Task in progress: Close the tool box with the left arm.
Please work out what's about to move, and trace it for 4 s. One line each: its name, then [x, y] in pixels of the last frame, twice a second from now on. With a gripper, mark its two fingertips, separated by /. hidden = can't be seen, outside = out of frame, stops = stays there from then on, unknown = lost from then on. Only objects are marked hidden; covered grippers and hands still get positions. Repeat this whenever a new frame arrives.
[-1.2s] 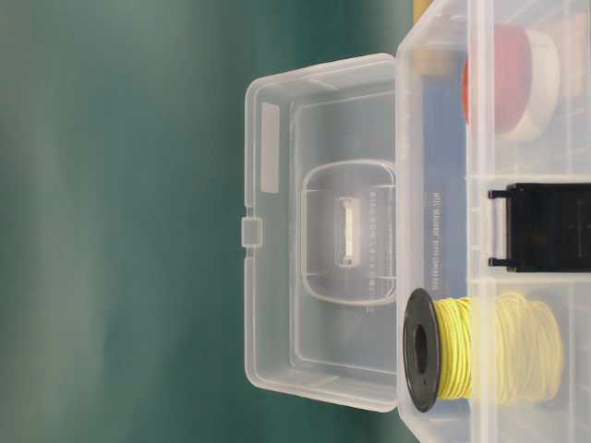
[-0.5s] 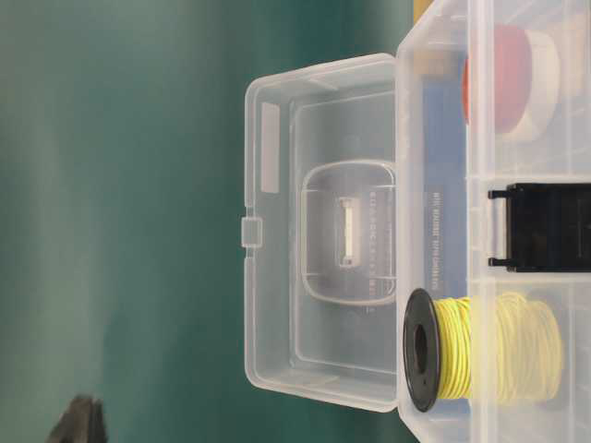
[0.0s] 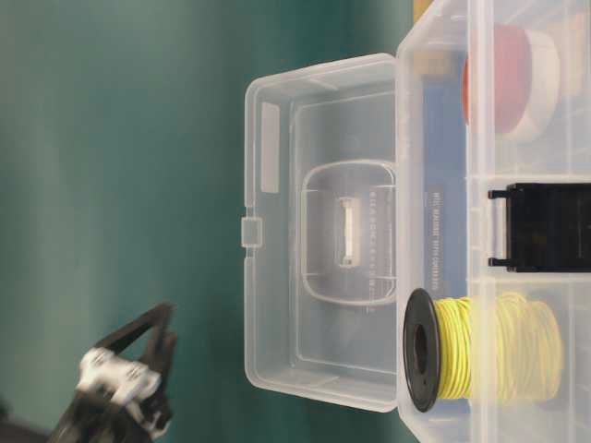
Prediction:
clear plastic tool box lid: [321, 233] [321, 233] [313, 233] [305, 232] [302, 231] [399, 229] stops
black robot gripper: [170, 305]/[175, 334] [257, 273]/[261, 282] [247, 272]/[251, 278] [240, 288]/[244, 297] [270, 322]/[274, 336] [131, 396]/[139, 416] outside outside outside

